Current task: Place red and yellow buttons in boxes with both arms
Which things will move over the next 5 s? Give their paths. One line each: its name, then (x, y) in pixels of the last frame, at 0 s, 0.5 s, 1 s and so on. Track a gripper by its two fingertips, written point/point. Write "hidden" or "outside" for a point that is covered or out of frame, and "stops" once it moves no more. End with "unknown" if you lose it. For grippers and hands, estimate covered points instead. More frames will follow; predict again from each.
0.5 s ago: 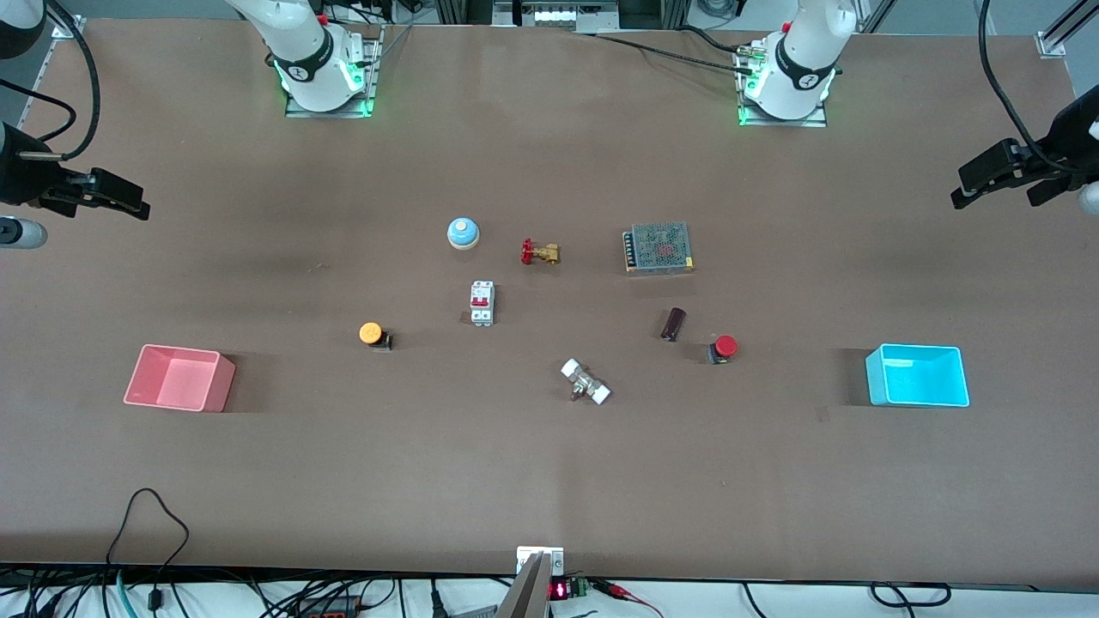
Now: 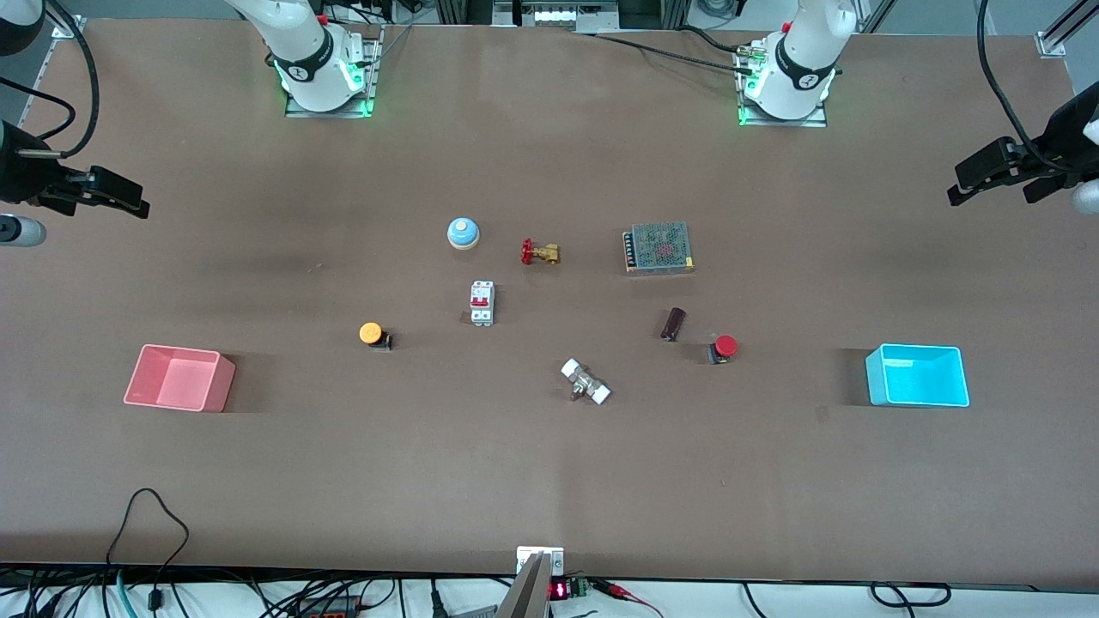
yellow button: (374, 335) (374, 335) (374, 335) (374, 335) (374, 335) (374, 335) (374, 336) (372, 338) (371, 340) (287, 356) (210, 362)
red button: (723, 348) (723, 348) (723, 348) (723, 348) (723, 348) (723, 348) (740, 351) (770, 356) (800, 361) (873, 365) (906, 363)
robot's left gripper: (951, 200)/(1021, 198) (917, 216)/(984, 216) (823, 274)/(883, 270) (748, 336)/(798, 326) (703, 354)/(749, 342) (698, 352)/(741, 342) (707, 350)/(729, 344) (720, 357)/(739, 352) (779, 360)/(800, 355) (861, 366)/(884, 364) (904, 361)/(926, 361)
robot's right gripper: (77, 210)/(144, 213) (160, 257)/(222, 254) (268, 310)/(322, 306) (323, 329)/(373, 323) (342, 335)/(389, 332) (344, 335)/(391, 335) (350, 333)/(391, 333) (359, 334)/(384, 335) (359, 339)/(380, 340) (278, 354)/(300, 358) (198, 357)/(220, 364)

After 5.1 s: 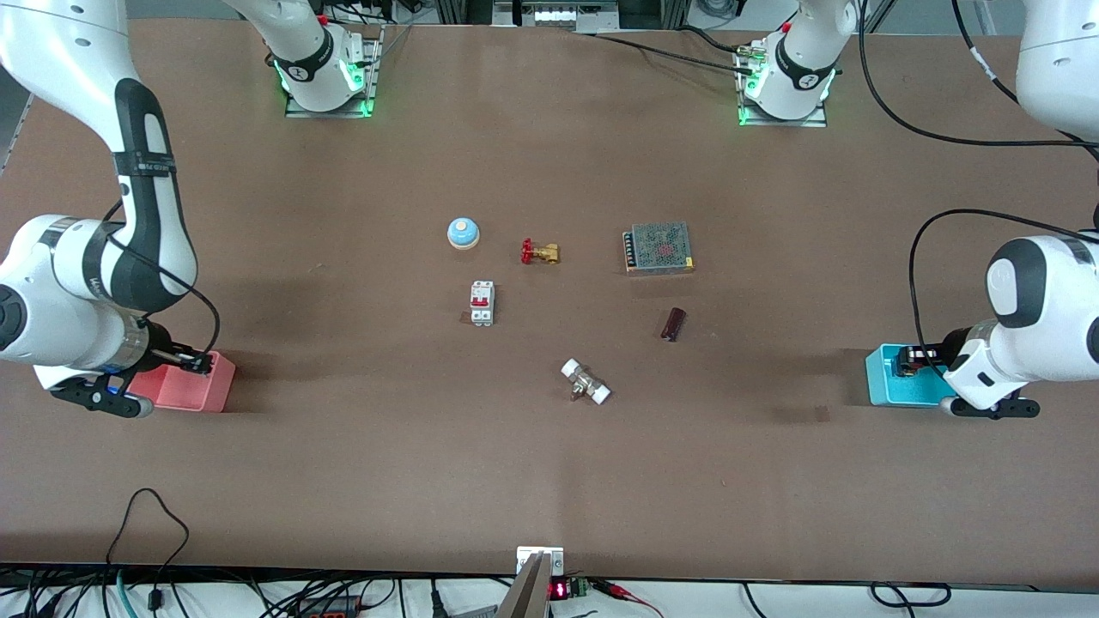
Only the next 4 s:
yellow button: (192, 362) (188, 367) (184, 372) (180, 376) (178, 379) (177, 381) stops
robot's left gripper: (901, 359)/(923, 359) (909, 364)/(930, 364) (912, 374)/(945, 375) (917, 392)/(972, 394) (918, 371)/(980, 370) (927, 311)/(998, 312) (925, 246)/(1000, 248) (933, 239)/(1008, 239) (948, 236)/(1022, 235)
robot's right gripper: (187, 355)/(208, 362) (163, 360)/(184, 365) (168, 369)/(189, 373) (174, 372)/(195, 376) (161, 371)/(202, 379) (147, 375)/(194, 385) (115, 353)/(170, 360) (84, 286)/(147, 288) (76, 225)/(141, 225)

